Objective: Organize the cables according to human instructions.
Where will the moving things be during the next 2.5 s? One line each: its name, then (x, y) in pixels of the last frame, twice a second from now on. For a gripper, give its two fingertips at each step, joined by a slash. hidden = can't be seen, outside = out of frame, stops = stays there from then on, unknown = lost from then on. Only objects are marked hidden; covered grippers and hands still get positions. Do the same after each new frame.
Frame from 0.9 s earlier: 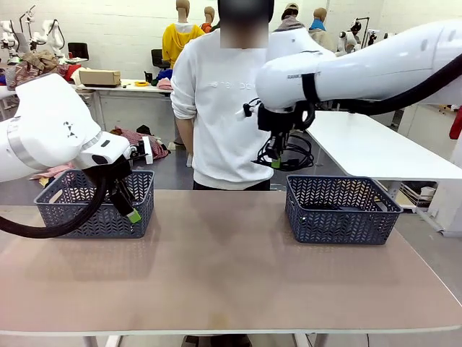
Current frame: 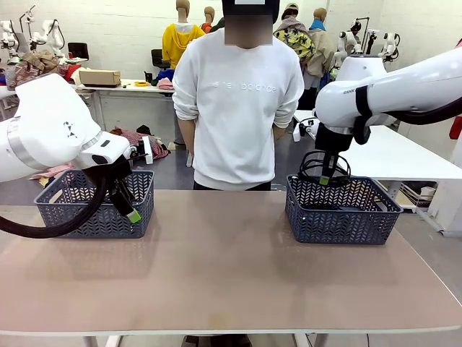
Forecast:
coiled black cable: (324, 169) (331, 177) (331, 181) (330, 184) (329, 190) (328, 197)
robot's right gripper: (324, 182)/(324, 183) (331, 191)/(331, 193) (330, 192)/(330, 193) (330, 189)/(328, 196) (334, 180)/(328, 193) (335, 181)/(329, 194)

